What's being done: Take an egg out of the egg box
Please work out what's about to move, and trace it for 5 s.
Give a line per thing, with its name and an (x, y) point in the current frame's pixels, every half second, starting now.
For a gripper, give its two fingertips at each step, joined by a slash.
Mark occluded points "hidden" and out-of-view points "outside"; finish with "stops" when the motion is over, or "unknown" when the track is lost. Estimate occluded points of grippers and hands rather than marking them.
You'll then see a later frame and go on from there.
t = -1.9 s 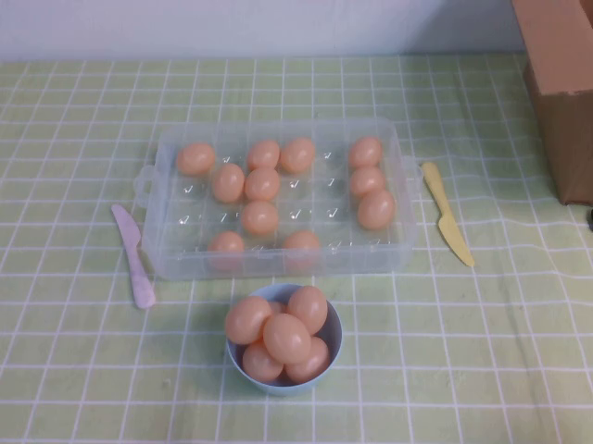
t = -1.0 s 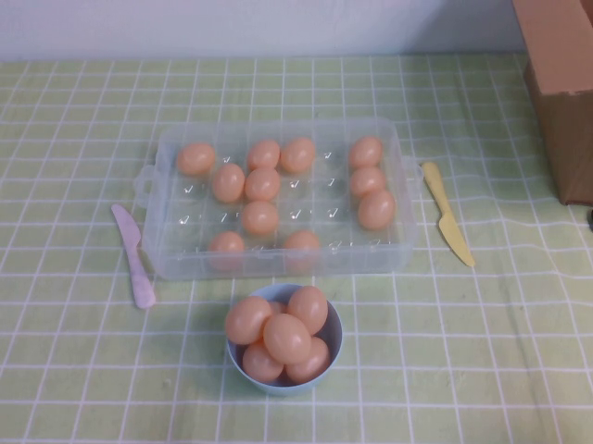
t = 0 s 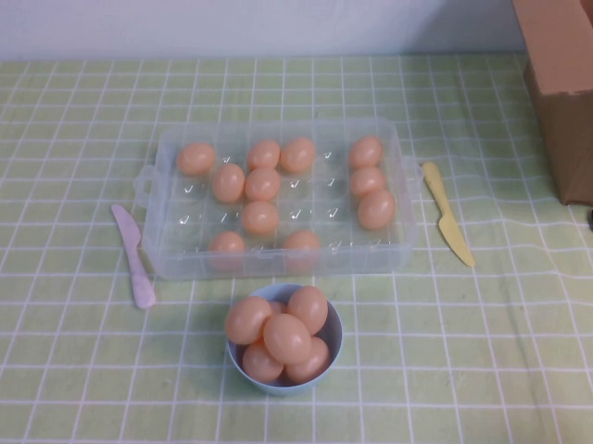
robot's left gripper: outside outside (38, 246)/(38, 246) (162, 168)/(162, 168) (191, 166)/(193, 170) (191, 126)/(203, 161) (195, 147)/(208, 179) (185, 148)/(200, 179) (190, 145)/(207, 174) (184, 145)/(201, 172) (185, 147)/(200, 171)

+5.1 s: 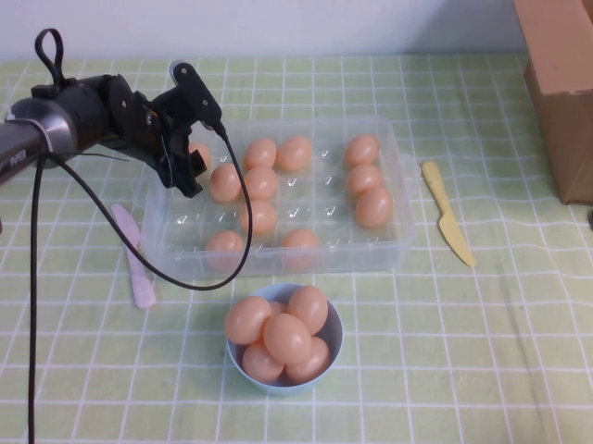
light brown egg: (193, 159) (193, 159) (192, 152) (204, 163) (234, 226) (276, 289) (268, 288) (275, 272) (284, 272) (286, 282) (288, 282)
robot's left gripper: (185, 148)/(199, 169) (186, 151)/(198, 170) (185, 140)/(197, 160) (185, 119)/(203, 141) (209, 224)/(229, 247) (264, 275)/(279, 301) (256, 273)/(271, 299) (262, 260)/(277, 287) (278, 257)/(289, 284) (280, 266)/(291, 292) (282, 264)/(292, 290)

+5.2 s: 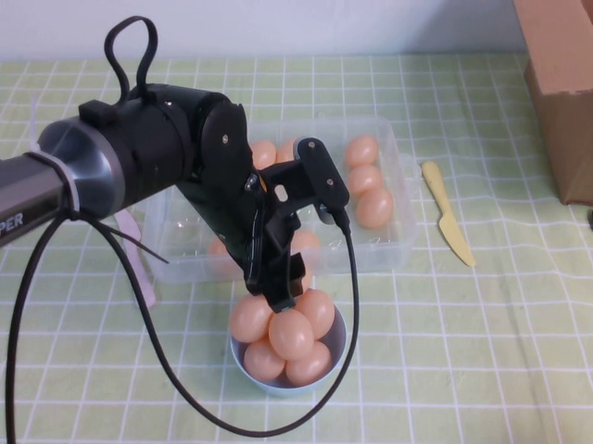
robot's left gripper: (282, 265)/(292, 291) (283, 271)/(292, 297) (284, 267)/(294, 294) (286, 258)/(296, 286) (285, 265)/(295, 292) (285, 269)/(295, 297) (287, 275)/(297, 302) (284, 271)/(300, 312) (279, 244)/(295, 288) (250, 221)/(252, 226) (186, 256)/(186, 256)

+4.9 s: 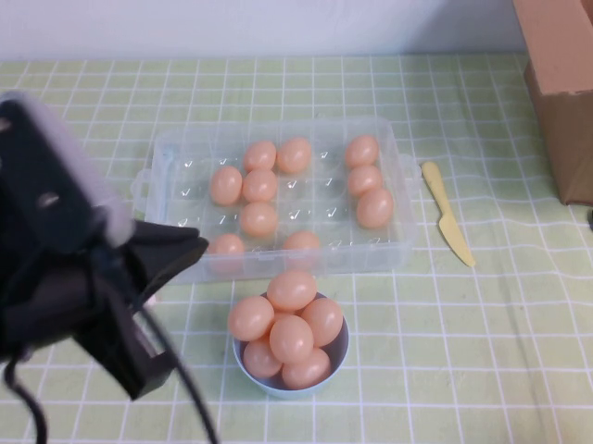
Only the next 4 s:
robot's left gripper: (196, 246)/(197, 246) (181, 279)/(181, 279) (95, 256)/(95, 256) outside (2, 406)/(3, 406) (14, 427)/(14, 427) stops

